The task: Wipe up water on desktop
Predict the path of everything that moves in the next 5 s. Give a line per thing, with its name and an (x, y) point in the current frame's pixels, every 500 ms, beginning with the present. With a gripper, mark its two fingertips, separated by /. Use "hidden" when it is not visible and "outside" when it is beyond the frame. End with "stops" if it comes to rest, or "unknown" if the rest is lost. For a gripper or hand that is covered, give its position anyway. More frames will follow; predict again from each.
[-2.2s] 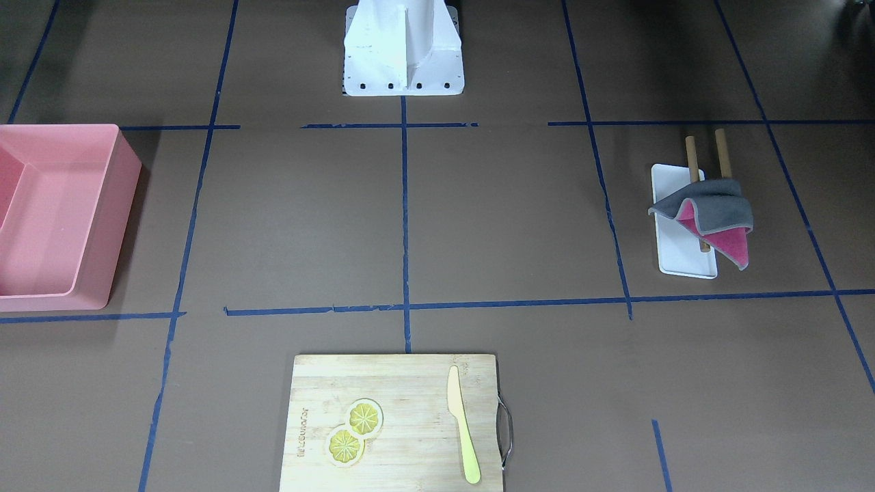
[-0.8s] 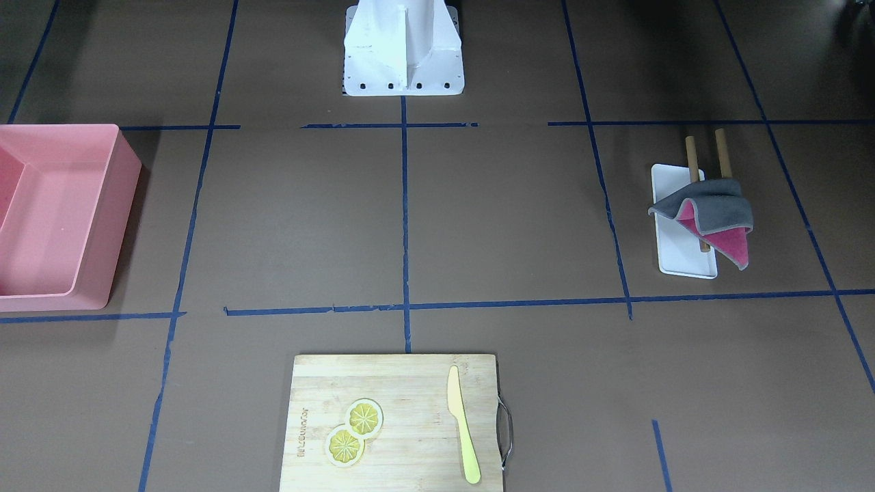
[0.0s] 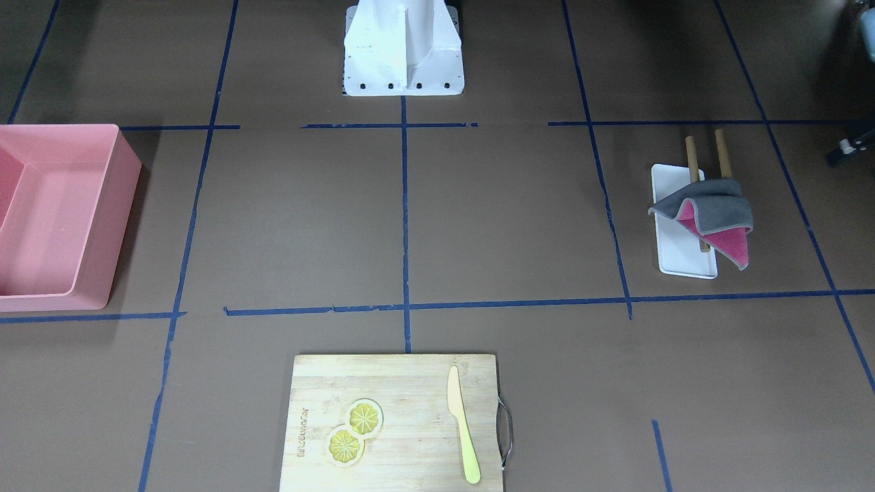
grey and pink cloth: (710, 217) (710, 217) (710, 217) (710, 217) (709, 216) (706, 214) (703, 211) (709, 210) (719, 209) (711, 210) (656, 209)
robot's left gripper: (871, 177)/(829, 163) (805, 196)/(763, 187) (781, 221)/(740, 213) (770, 226)/(736, 220) (764, 226)/(735, 221) (758, 227)/(731, 221) (735, 217)/(727, 215) (733, 210)/(732, 210) (752, 204)/(751, 204) (743, 202)/(742, 202) (679, 205)/(677, 206)
robot's right gripper: outside outside outside outside outside outside outside outside outside outside (26, 235)/outside

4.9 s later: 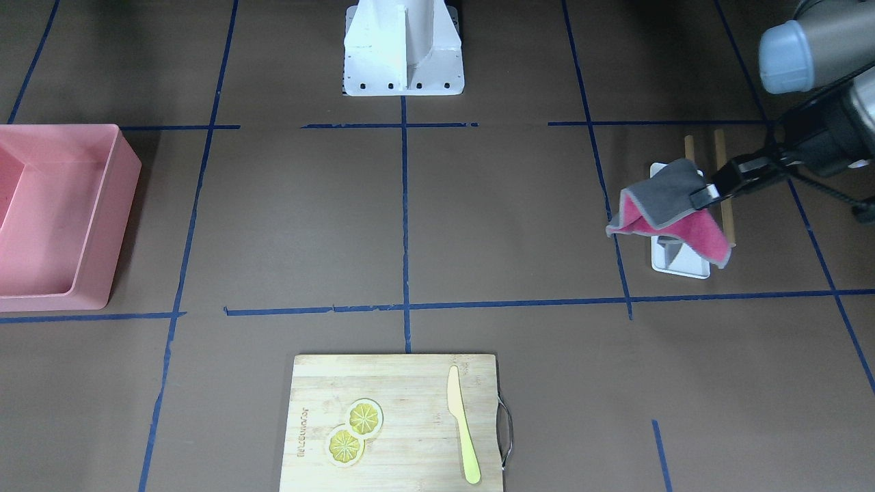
grey and pink cloth: (670, 210) (607, 204) (544, 197) (482, 190) (431, 160) (418, 157) (413, 160) (412, 161) (414, 161) (413, 161) (367, 158)
robot's left gripper: (696, 203)/(695, 204) (616, 213)/(614, 214) (554, 209)/(552, 209) (494, 181)/(492, 181) (437, 144)/(435, 144) (423, 132)/(421, 132) (421, 131)/(420, 131) (421, 130)/(420, 130) (428, 130)/(414, 129) (453, 130)/(404, 127) (498, 153)/(451, 155)
robot's right gripper: outside (189, 220)/(130, 240) (348, 153)/(295, 186) (419, 117)/(371, 153) (433, 108)/(388, 146) (435, 108)/(390, 145) (431, 115)/(394, 146) (418, 134)/(414, 137) (418, 134)/(414, 137) (416, 133)/(412, 136) (388, 125)/(384, 128)

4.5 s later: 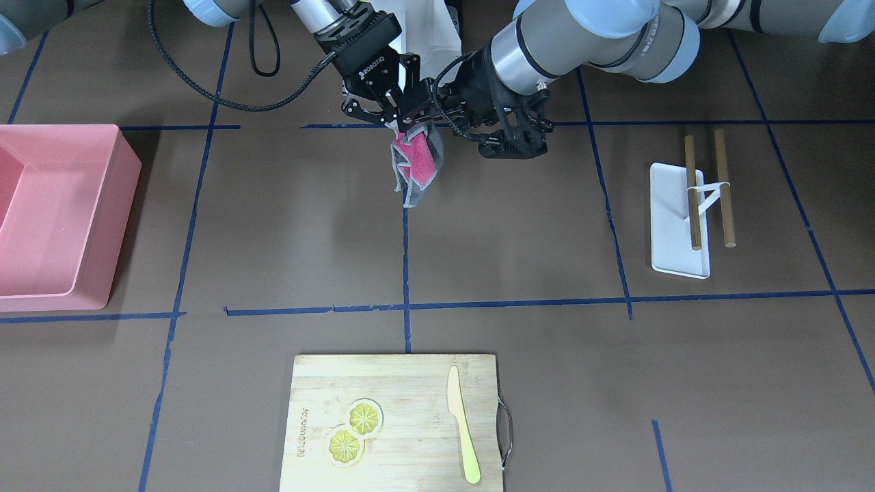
grey and pink cloth: (416, 161) (370, 159) (324, 156) (300, 162) (297, 177) (287, 199) (255, 240) (242, 254) (233, 264) (280, 226) (318, 198)
robot's left gripper: (452, 130)/(403, 126) (493, 151)/(446, 153) (572, 180)/(526, 182) (677, 209)/(630, 206) (771, 224)/(721, 219) (863, 212)/(810, 207) (870, 201)/(817, 195) (868, 188)/(815, 181) outside/(827, 181) outside/(853, 177) outside/(866, 177)
robot's right gripper: (416, 134)/(413, 137) (391, 126)/(387, 129) (332, 129)/(327, 131) (301, 128)/(296, 130) (297, 149)/(293, 150) (301, 172)/(297, 174) (268, 224)/(264, 225) (211, 266)/(206, 266) (235, 253)/(231, 254) (299, 207)/(295, 208) (344, 173)/(341, 174)

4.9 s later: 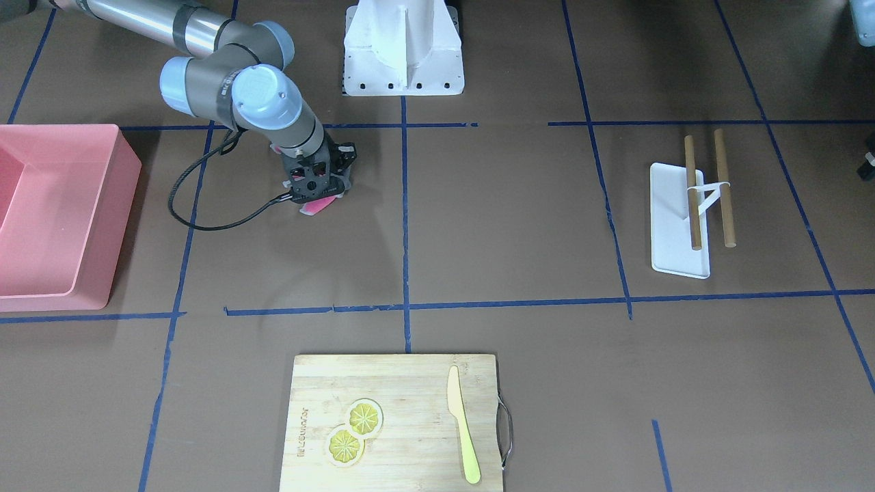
grey and pink cloth: (321, 193) (306, 216) (291, 239) (222, 239) (136, 231) (51, 224) hidden hidden hidden (52, 249) (52, 249)
robot's left gripper: outside/(865, 177) outside/(866, 178) outside/(865, 179) outside/(864, 176) outside/(864, 179) outside outside stops
robot's right gripper: (340, 176)/(336, 177) (339, 186)/(336, 187) (309, 221)/(305, 221) (270, 250)/(266, 251) (212, 251)/(208, 251) (80, 208)/(74, 209) outside outside outside outside outside

